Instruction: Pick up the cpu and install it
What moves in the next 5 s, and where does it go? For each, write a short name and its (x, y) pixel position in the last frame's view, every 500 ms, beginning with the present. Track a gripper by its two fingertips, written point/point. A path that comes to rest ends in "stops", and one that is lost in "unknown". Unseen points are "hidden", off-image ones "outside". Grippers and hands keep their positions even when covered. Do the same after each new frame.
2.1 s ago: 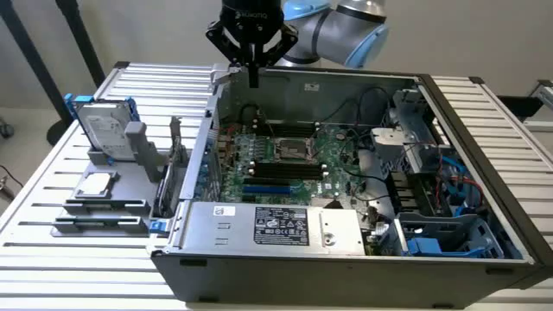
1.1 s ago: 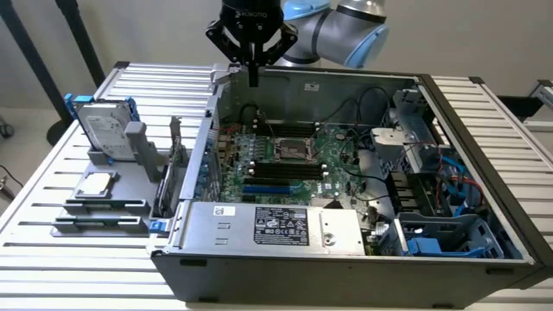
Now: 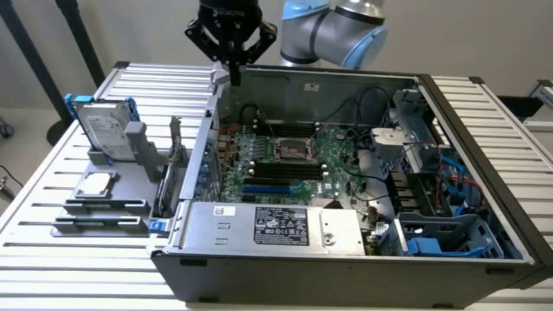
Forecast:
gripper: (238, 84)/(237, 84) (223, 84)/(223, 84) (209, 85)/(209, 85) (195, 87)/(195, 87) (181, 88)/(181, 88) (167, 89)/(167, 89) (153, 91)/(152, 91) (139, 92)/(138, 92) (125, 93)/(124, 93) (111, 95)/(110, 95) (96, 96)/(96, 96)

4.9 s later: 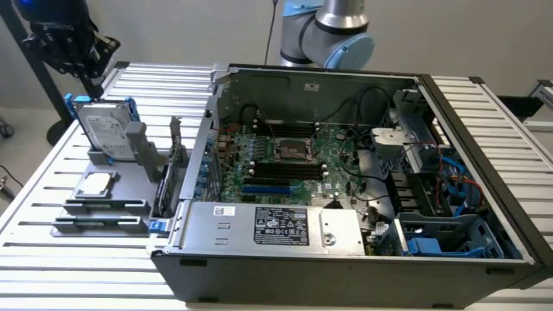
gripper: (99, 96)/(99, 96) (85, 97)/(84, 97) (71, 98)/(71, 98) (70, 98)/(70, 98) (70, 98)/(70, 98) (70, 98)/(70, 98) (75, 99)/(65, 98) (81, 99)/(58, 98) (84, 104)/(57, 102) (86, 109)/(58, 108) (89, 114)/(56, 114)

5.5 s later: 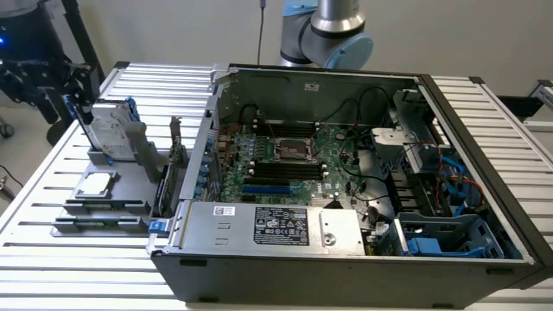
gripper: (89, 121)/(56, 121) (89, 128)/(56, 128) (89, 135)/(57, 135) (91, 140)/(58, 140) (93, 144)/(61, 145) (95, 148)/(63, 149) (97, 152)/(66, 153) (99, 156)/(68, 156) (100, 160)/(70, 160) (102, 163)/(72, 164) (104, 167)/(75, 167)

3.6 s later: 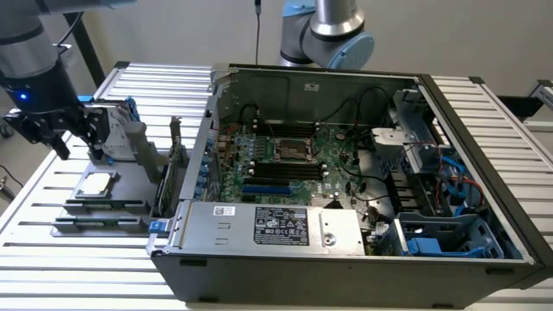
gripper: (99, 157)/(68, 157) (101, 160)/(71, 161) (103, 164)/(73, 165) (104, 167)/(75, 168) (106, 171)/(77, 171) (108, 174)/(79, 175) (109, 177)/(81, 178) (111, 180)/(83, 180) stops

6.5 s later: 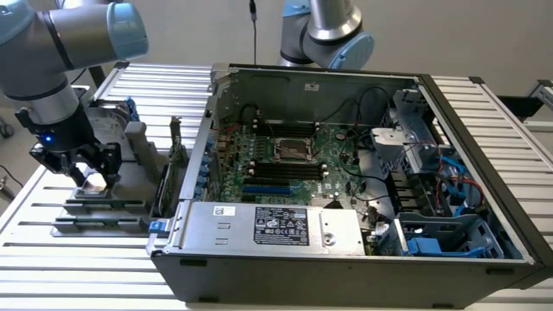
silver square CPU: (95, 184) (95, 184) (95, 184) (95, 184) (94, 183) (91, 177) (88, 171) (85, 164) (82, 157) (79, 148) (78, 139)
gripper: (111, 184)/(84, 184) (111, 184)/(84, 184) (110, 184)/(86, 184) (110, 184)/(86, 184) (110, 184)/(86, 184) (107, 181)/(83, 181) (103, 174)/(78, 174) (99, 166)/(74, 166) (97, 158)/(70, 157) (95, 149)/(68, 149) (96, 139)/(67, 139)

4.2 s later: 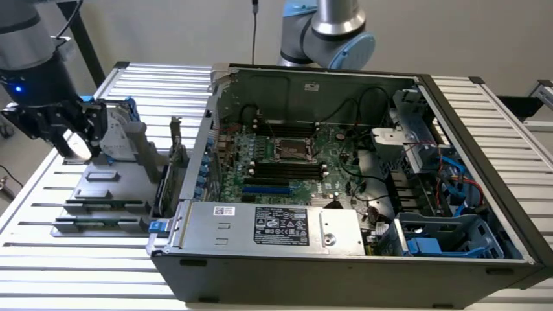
silver square CPU: (80, 154) (78, 145) (78, 135) (79, 124) (89, 115) (99, 106) (110, 99) (125, 98) (140, 97) (156, 97) (173, 97)
gripper: (96, 154)/(69, 154) (95, 145)/(67, 145) (96, 135)/(67, 135) (98, 125)/(68, 125) (105, 114)/(74, 114) (116, 106)/(84, 105) (129, 100)/(96, 99) (144, 98)/(111, 98) (159, 98)/(127, 98) (175, 99)/(143, 98) (190, 99)/(159, 98)

